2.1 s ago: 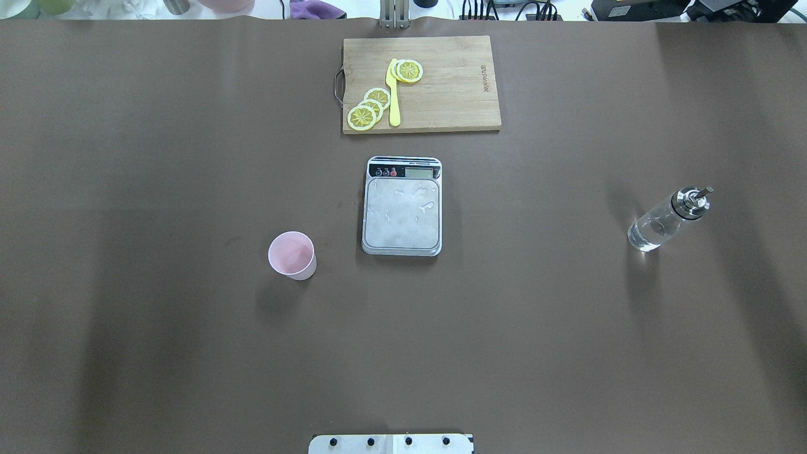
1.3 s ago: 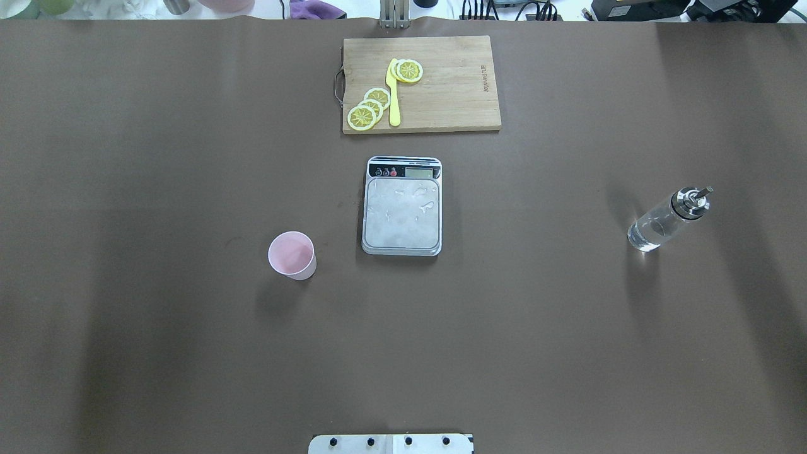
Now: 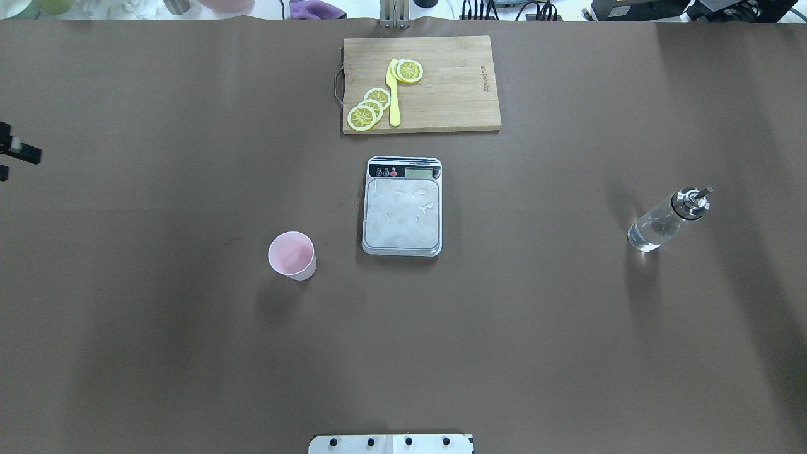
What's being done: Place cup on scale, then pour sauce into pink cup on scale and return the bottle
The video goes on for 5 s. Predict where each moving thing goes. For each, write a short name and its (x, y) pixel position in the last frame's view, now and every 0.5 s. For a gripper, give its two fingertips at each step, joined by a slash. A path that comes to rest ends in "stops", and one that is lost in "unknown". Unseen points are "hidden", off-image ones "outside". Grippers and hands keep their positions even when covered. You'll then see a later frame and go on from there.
pink plastic cup: (293, 255) (293, 255) (293, 255) (293, 255) (294, 255) (323, 252) (351, 235) (376, 211) (401, 187) stops
left gripper: (40, 156)/(8, 174) (168, 186)/(124, 202) (266, 236)/(217, 246) (289, 248)/(251, 257) (292, 257)/(274, 268) (315, 250)/(305, 262) (342, 229)/(332, 238) (367, 203)/(357, 209) (393, 177)/(382, 180) (328, 155)/(318, 156) (252, 134)/(243, 133)

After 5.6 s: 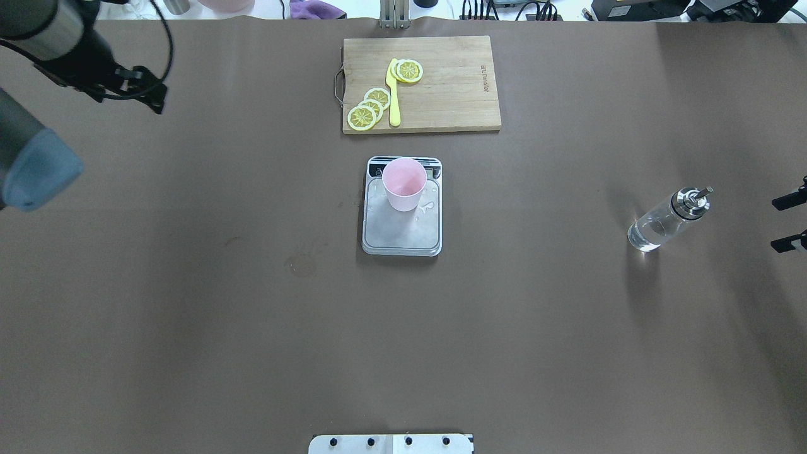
left gripper: (161, 110)/(154, 106) (46, 98)/(42, 94) (13, 87)/(8, 86) (9, 82)/(4, 83) outside outside outside outside outside outside outside
right gripper: (773, 204)/(772, 246) (767, 194)/(761, 230) (780, 189)/(762, 220) (772, 198)/(754, 227) (738, 210)/(723, 239) (709, 216)/(694, 246) (691, 220)/(675, 248) (685, 221)/(665, 247) (678, 222)/(656, 246) (672, 217)/(645, 240) (655, 208)/(625, 228)

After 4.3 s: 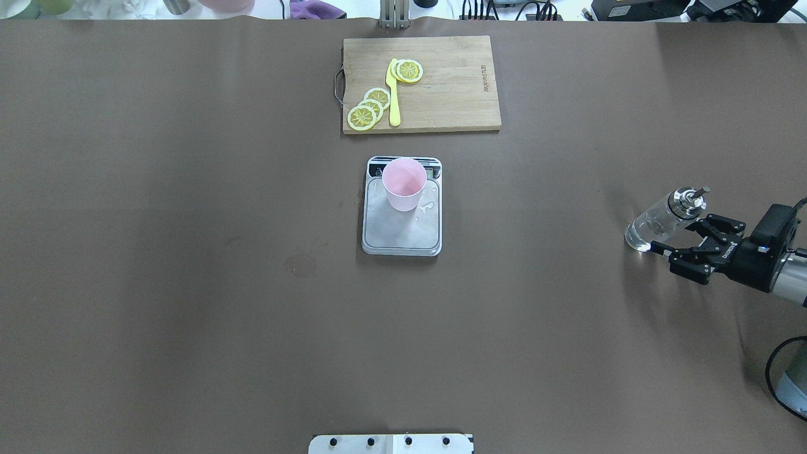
clear glass bottle with metal spout: (663, 219) (662, 218) (644, 215) (597, 190) (561, 182) (525, 177) (494, 172) (494, 176) (488, 168) (490, 160) (487, 152)
right gripper: (676, 222)/(652, 246) (662, 209)/(632, 230) (640, 206)/(611, 224) (592, 184)/(565, 202) (560, 177)/(538, 193) (530, 172)/(513, 186) (503, 167)/(492, 180) (500, 169)/(493, 183) (493, 160)/(490, 173) (494, 151)/(492, 159) (493, 147)/(491, 135)

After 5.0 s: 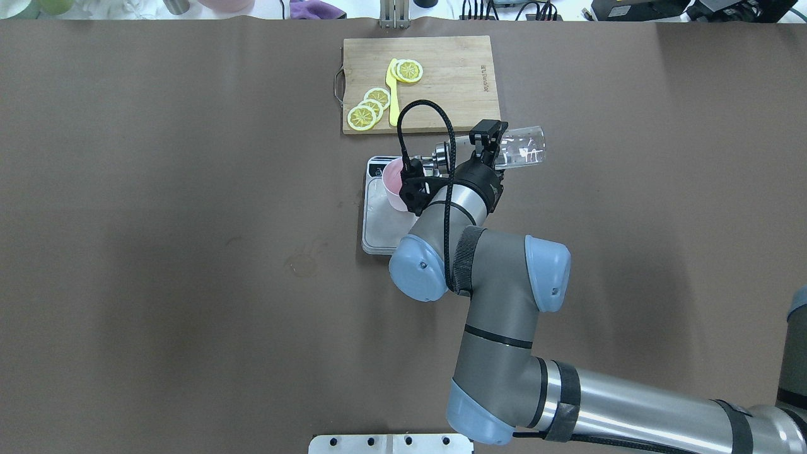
clear glass bottle with metal spout: (487, 151) (486, 150) (502, 151) (543, 148) (629, 156) (700, 170) (728, 172) (738, 180) (743, 191) (747, 202) (749, 204)
right gripper: (493, 146)/(490, 134) (492, 145)/(490, 135) (511, 145)/(501, 157) (554, 147)/(533, 161) (636, 159)/(604, 170) (699, 165)/(668, 179) (724, 170)/(695, 182) (733, 178)/(704, 191) (737, 188)/(708, 202) (743, 198)/(714, 214) outside

